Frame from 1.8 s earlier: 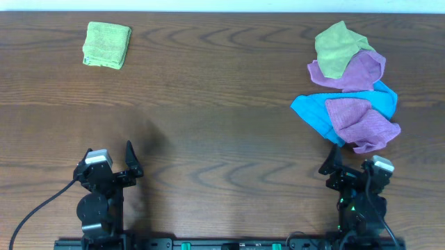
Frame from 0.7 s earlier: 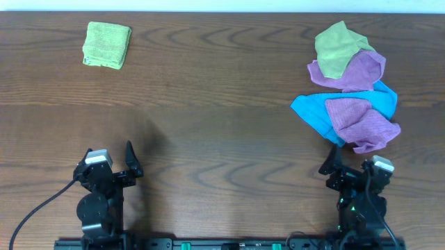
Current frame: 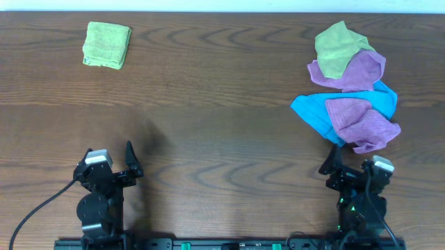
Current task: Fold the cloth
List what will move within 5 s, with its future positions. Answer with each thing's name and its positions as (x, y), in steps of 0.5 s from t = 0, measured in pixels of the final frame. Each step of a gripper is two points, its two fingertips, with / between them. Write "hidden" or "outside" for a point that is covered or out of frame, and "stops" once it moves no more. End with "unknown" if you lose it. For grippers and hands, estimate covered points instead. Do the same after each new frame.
purple cloth with white tag: (361, 124) (361, 124) (361, 124) (361, 124) (361, 124) (360, 124) (359, 122) (326, 115) (297, 104) (308, 68) (281, 74)
robot's right gripper: (336, 145)/(370, 158) (347, 133)/(382, 147) (360, 113)/(394, 134) (348, 153)/(381, 175) (363, 150)/(386, 169) (352, 146)/(367, 158) (359, 147)/(359, 147) (387, 73)/(387, 73) (298, 81)/(298, 81) (324, 20)/(324, 20) outside

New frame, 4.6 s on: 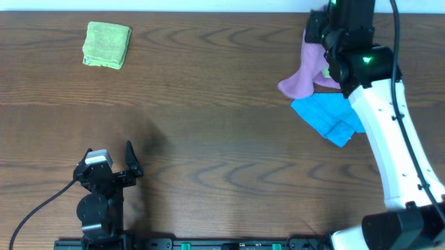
purple cloth with white tag: (310, 61) (274, 78) (237, 94) (221, 106) (221, 108) (221, 108) (221, 108) (221, 108) (221, 108) (222, 108) (220, 118)
robot's right gripper: (324, 8)/(324, 8) outside (257, 40)/(257, 40) (214, 101)/(243, 80) (235, 91)/(257, 77) (222, 87)/(240, 70) (219, 93)/(236, 77) (219, 88)/(235, 73) (227, 88)/(229, 86) (233, 92)/(233, 92) (251, 132)/(256, 130)

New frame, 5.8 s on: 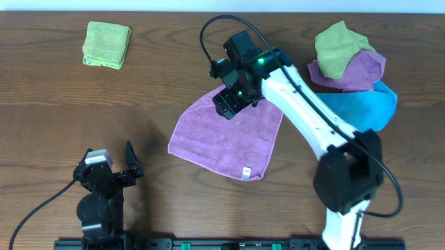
robot's right gripper: (218, 113)/(237, 99) (221, 106)/(236, 98) (224, 108)/(232, 104) (221, 110)/(231, 107) (214, 115)/(224, 111) (208, 102)/(218, 98) (181, 74)/(192, 66) (201, 73)/(218, 63) (248, 108)/(248, 108) (269, 101)/(269, 101) (276, 102)/(276, 102)

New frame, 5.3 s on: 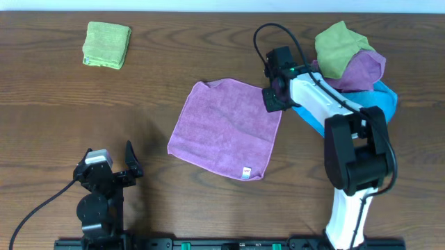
purple cloth with white tag: (226, 128) (227, 119) (228, 114) stops
robot's left gripper: (93, 149)/(129, 142) (93, 149)/(129, 142) (93, 149)/(129, 142) (93, 149)/(129, 142) (93, 149)/(129, 142) (94, 146)/(130, 140) (126, 138)/(159, 146) (140, 126)/(162, 127) (161, 138)/(179, 128) (176, 152)/(203, 146) (169, 152)/(196, 144)
robot's right gripper: (278, 103)/(278, 103) (271, 89)/(271, 89) (262, 72)/(262, 72) (264, 50)/(264, 50) (278, 115)/(278, 115) (272, 179)/(295, 171) (259, 185)/(291, 172) (273, 138)/(302, 140) (276, 137)/(299, 141) (294, 128)/(313, 132) (281, 137)/(294, 143)

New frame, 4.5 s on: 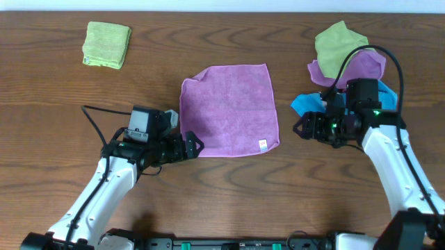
purple cloth with white tag: (229, 111) (229, 111) (229, 111) (229, 111) (229, 111) (229, 111) (229, 111) (228, 108) (228, 101) (227, 98) (227, 90)
robot's left gripper: (176, 152)/(203, 146) (169, 152)/(196, 144) (174, 152)/(195, 141) (177, 150)/(197, 139) (180, 156)/(195, 146) (180, 154)/(192, 144) (188, 152)/(195, 146) (194, 138)/(194, 138) (193, 116)/(193, 116) (193, 116)/(193, 115) (182, 99)/(183, 99)
robot's right gripper: (294, 128)/(313, 132) (281, 137)/(294, 143) (279, 138)/(291, 143) (275, 144)/(284, 150) (275, 142)/(283, 147) (270, 140)/(278, 144) (274, 144)/(277, 146) (274, 145)/(274, 145) (274, 119)/(274, 119) (277, 119)/(277, 119) (276, 94)/(276, 94)

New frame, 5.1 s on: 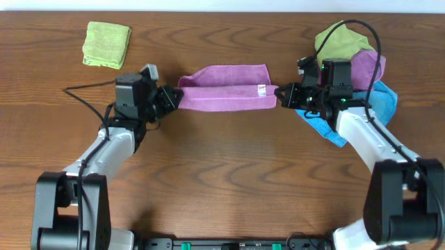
purple cloth with white tag: (227, 89) (225, 85) (224, 83) (224, 83) (222, 81) (220, 78) (222, 78) (223, 79) stops
robot's left gripper: (181, 92)/(182, 92) (183, 79)/(183, 79) (184, 65)/(185, 65) (188, 84)/(189, 84) (182, 72)/(183, 71) (177, 59)/(178, 58) (185, 60)/(186, 60) (182, 59)/(182, 59) (183, 76)/(183, 76) (179, 74)/(180, 74) (177, 80)/(180, 79)
robot's right gripper: (276, 92)/(276, 92) (272, 72)/(272, 72) (271, 68)/(271, 68) (268, 85)/(268, 85) (263, 79)/(263, 79) (263, 71)/(263, 71) (265, 62)/(265, 62) (271, 61)/(271, 61) (272, 76)/(272, 76) (267, 84)/(267, 84) (264, 80)/(271, 82)

